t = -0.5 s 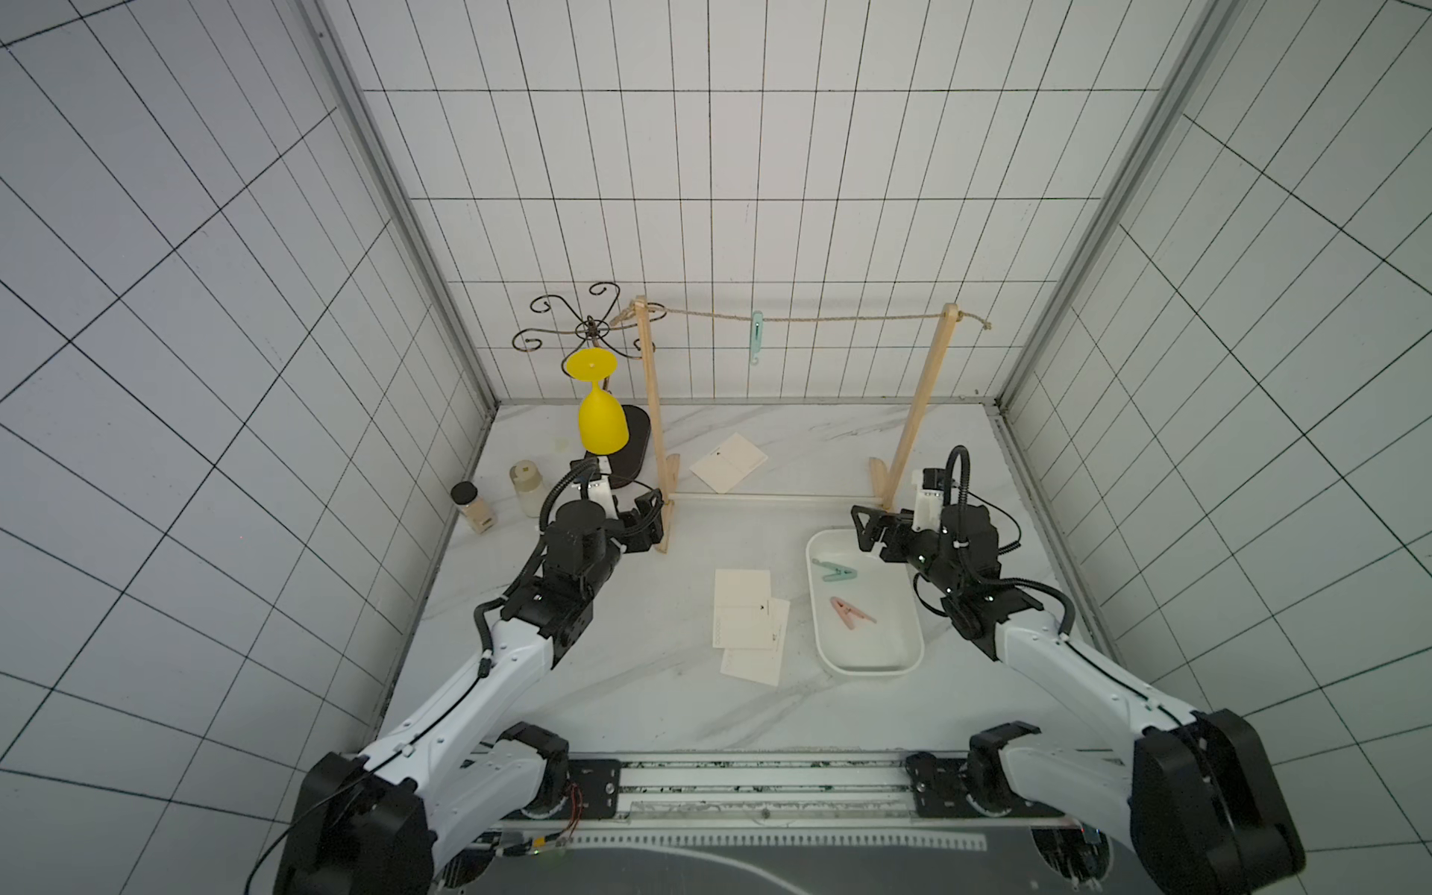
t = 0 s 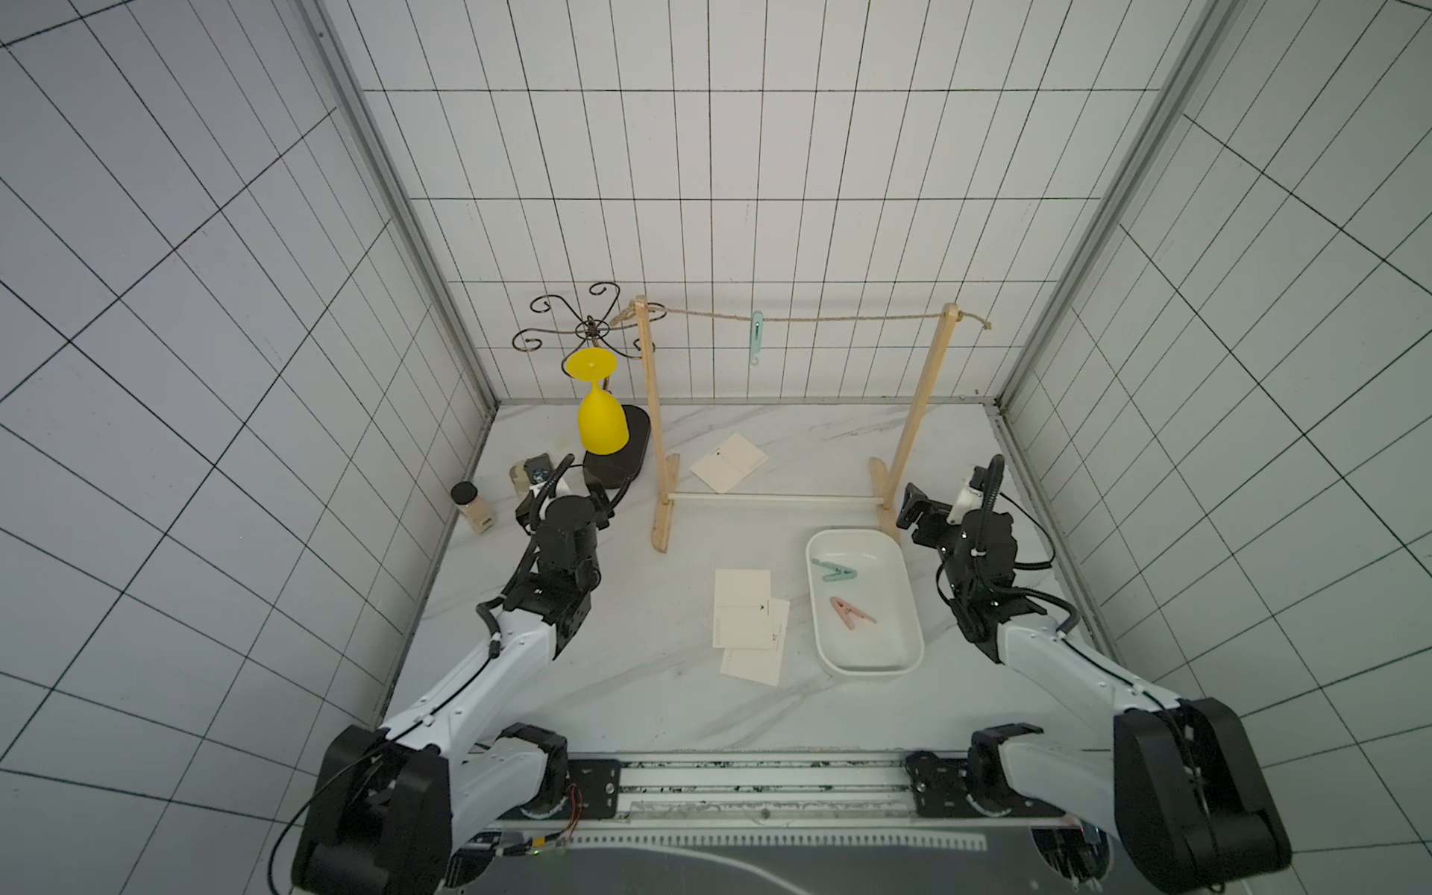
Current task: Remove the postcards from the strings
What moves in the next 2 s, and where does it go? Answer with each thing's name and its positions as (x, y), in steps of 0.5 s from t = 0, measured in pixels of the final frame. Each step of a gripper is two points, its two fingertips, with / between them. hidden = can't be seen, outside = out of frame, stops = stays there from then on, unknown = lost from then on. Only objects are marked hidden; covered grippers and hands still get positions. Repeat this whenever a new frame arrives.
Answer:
robot's left gripper: (538, 492)/(585, 474) (533, 513)/(580, 501) (549, 518)/(594, 511) (548, 509)/(602, 503) (548, 510)/(602, 503)
robot's right gripper: (910, 487)/(963, 502) (933, 489)/(991, 505) (928, 506)/(987, 516) stops

